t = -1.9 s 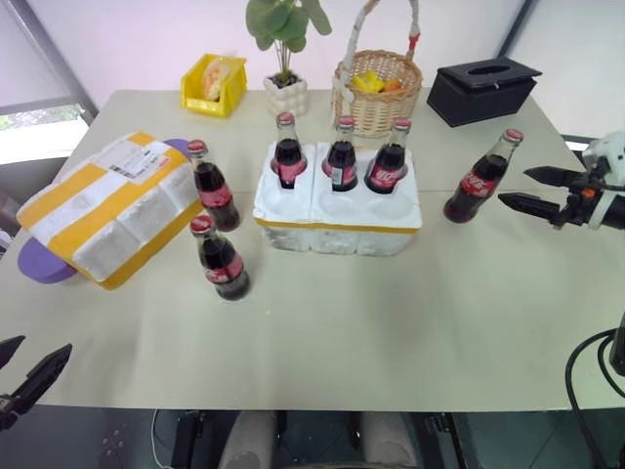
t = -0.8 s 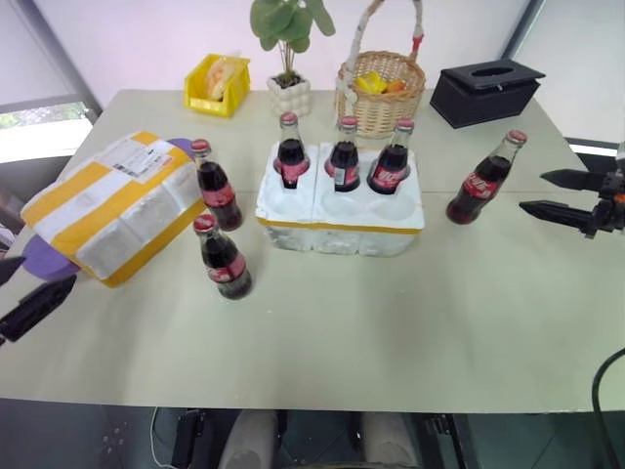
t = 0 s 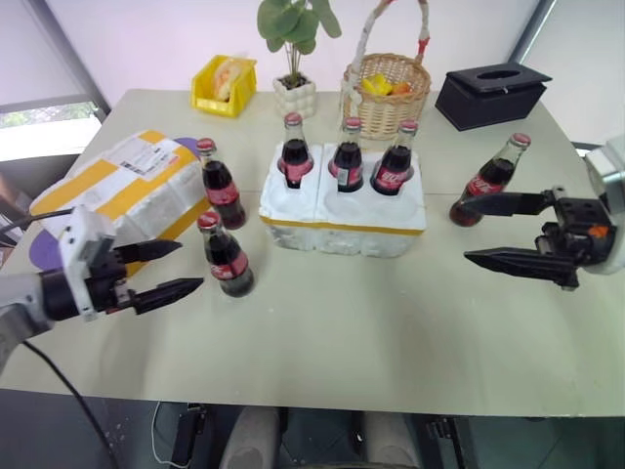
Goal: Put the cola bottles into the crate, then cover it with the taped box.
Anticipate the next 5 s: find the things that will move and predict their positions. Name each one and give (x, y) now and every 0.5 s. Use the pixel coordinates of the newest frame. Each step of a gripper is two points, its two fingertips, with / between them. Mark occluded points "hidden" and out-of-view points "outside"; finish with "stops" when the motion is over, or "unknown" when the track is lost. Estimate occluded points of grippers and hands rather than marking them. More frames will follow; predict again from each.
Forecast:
glass cola bottle: (224, 261) (224, 261) (224, 261) (217, 209) (256, 156) (292, 144) (297, 158) (296, 180) (291, 190) stops
left gripper: (182, 244)/(204, 280) (207, 240)/(228, 271) (232, 236)/(251, 261) (233, 198)/(257, 219) (275, 147)/(295, 168) (307, 135)/(327, 155) (310, 147)/(330, 168) (308, 163)/(327, 187) (298, 169)/(320, 200) (234, 164)/(266, 200) (163, 167)/(208, 184)
right gripper: (461, 203)/(464, 254) (457, 197)/(458, 246) (453, 190)/(451, 238) (451, 189)/(449, 237) (451, 190)/(447, 236) (454, 191)/(449, 238) (457, 190)/(450, 236) (459, 187)/(452, 234) (460, 184)/(453, 231) (453, 185)/(449, 232) (446, 186)/(439, 231)

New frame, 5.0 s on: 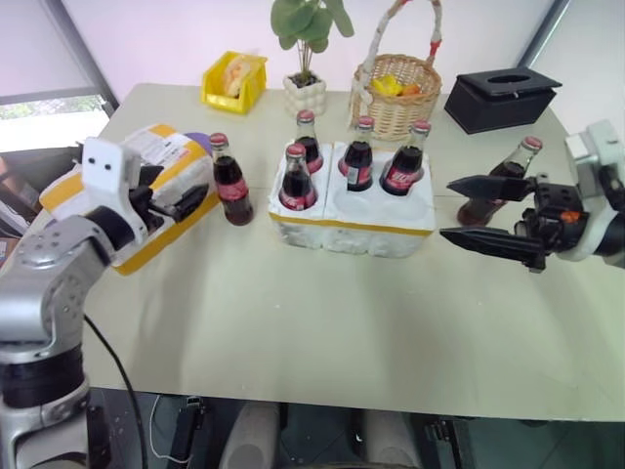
glass cola bottle: (224, 186) (224, 186) (224, 186) (224, 186) (229, 185) (226, 192) (325, 153) (366, 148) (369, 152) (363, 167) (356, 185)
left gripper: (163, 167)/(208, 184) (194, 168)/(233, 186) (210, 167)/(246, 187) (225, 169)/(257, 189) (233, 169)/(261, 188) (233, 182)/(257, 202) (342, 147)/(361, 179) (380, 139)/(401, 161) (381, 143)/(400, 160) (370, 135)/(397, 156) (359, 125)/(395, 150)
right gripper: (446, 186)/(439, 231) (453, 183)/(446, 230) (454, 183)/(447, 231) (458, 184)/(450, 232) (462, 183)/(453, 230) (460, 185)/(451, 231) (450, 190)/(441, 237) (433, 203)/(421, 246) (438, 199)/(421, 239) (443, 198)/(425, 236) (446, 199)/(428, 235)

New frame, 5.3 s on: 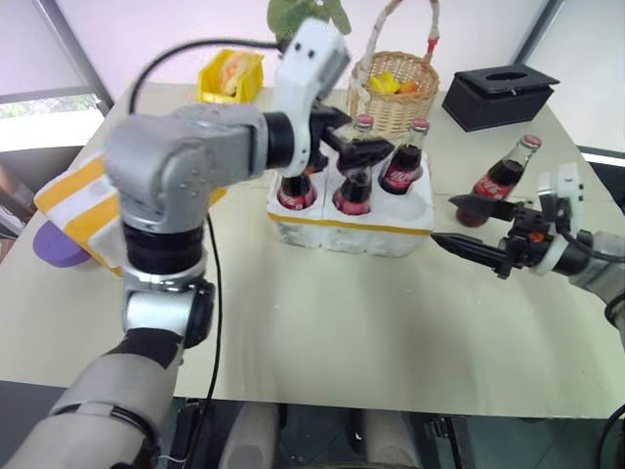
glass cola bottle: (487, 182) (487, 182) (486, 181) (483, 180) (481, 179) (458, 166) (435, 153) (418, 149) (407, 168) (396, 187) (390, 198)
left gripper: (352, 118)/(394, 147) (242, 132)/(266, 171) (217, 152)/(237, 192) (217, 169)/(237, 208) (219, 187)/(239, 225) (224, 190)/(245, 229) (229, 194)/(250, 234) (226, 196)/(248, 235) (202, 196)/(231, 234) (177, 197)/(214, 232) (134, 204)/(178, 237)
right gripper: (448, 199)/(431, 234) (486, 192)/(460, 219) (488, 183)/(464, 204) (480, 174)/(461, 191) (473, 167)/(457, 180) (449, 157)/(433, 173) (426, 146)/(408, 167) (414, 140)/(395, 165) (426, 143)/(408, 174) (439, 147)/(422, 182) (461, 146)/(447, 189)

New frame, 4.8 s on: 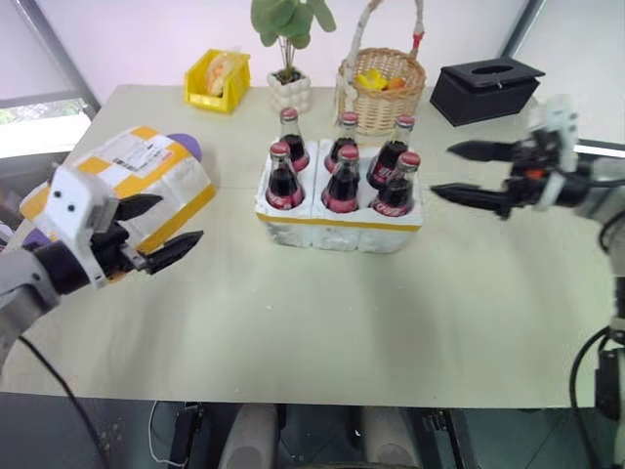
white foam box with yellow tape: (117, 205) (117, 205) (117, 205) (117, 205) (117, 205) (107, 191) (195, 97) (317, 63) (349, 119) (348, 150) (344, 154)
left gripper: (162, 197)/(203, 232) (93, 221)/(135, 247) (24, 250)/(63, 264) (33, 238)/(57, 254) (41, 237)/(54, 251) (34, 221)/(44, 234) (90, 112)/(98, 128) (191, 55)/(197, 71) (237, 95)/(240, 111) (244, 134)/(245, 152) (243, 145)/(246, 177)
right gripper: (446, 149)/(430, 188) (460, 148)/(450, 192) (458, 151)/(454, 197) (464, 151)/(458, 198) (466, 149)/(458, 196) (461, 162)/(454, 207) (465, 178)/(454, 219) (464, 191)/(450, 226) (466, 189)/(450, 224) (462, 182)/(444, 215) (455, 181)/(439, 213)

